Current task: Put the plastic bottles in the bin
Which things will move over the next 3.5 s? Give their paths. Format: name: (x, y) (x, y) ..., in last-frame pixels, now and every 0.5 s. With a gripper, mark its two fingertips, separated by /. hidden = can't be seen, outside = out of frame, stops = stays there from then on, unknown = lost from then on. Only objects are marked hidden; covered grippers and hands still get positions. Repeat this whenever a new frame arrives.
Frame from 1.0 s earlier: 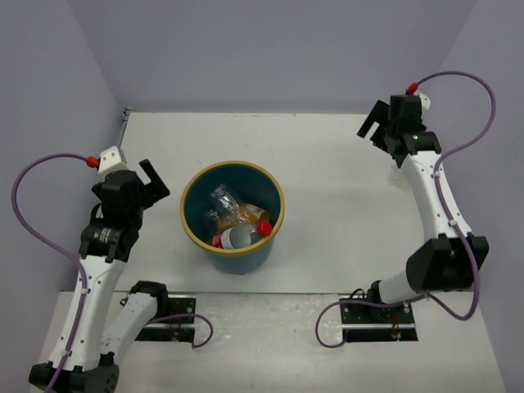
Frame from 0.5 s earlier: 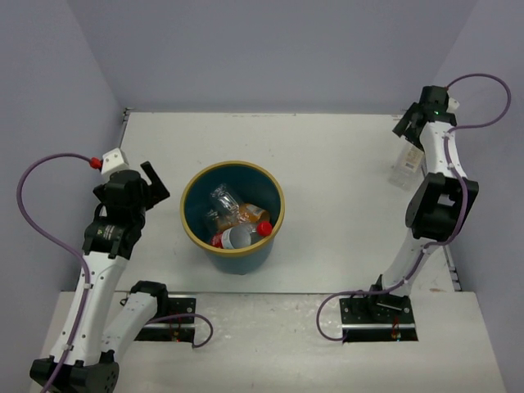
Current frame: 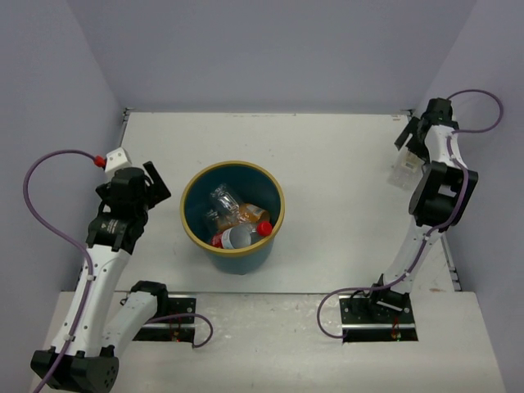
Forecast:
clear plastic bottle with white cap: (407, 165) (404, 165) (371, 118) (260, 144) (224, 184) (227, 192) (229, 200) (231, 205)
robot's left gripper: (129, 199)/(159, 184) (123, 187)/(154, 172) (117, 183)/(149, 167) (127, 178)/(158, 165) (120, 182)/(152, 167) (118, 183)/(149, 168) (125, 196)/(155, 179) (138, 208)/(165, 192)
robot's right gripper: (401, 150)/(424, 164) (400, 158)/(417, 167) (381, 117)/(399, 125) (273, 163)/(282, 138) (237, 198)/(241, 174) (246, 179)/(262, 146) (328, 190)/(354, 194) (340, 204)/(364, 211)

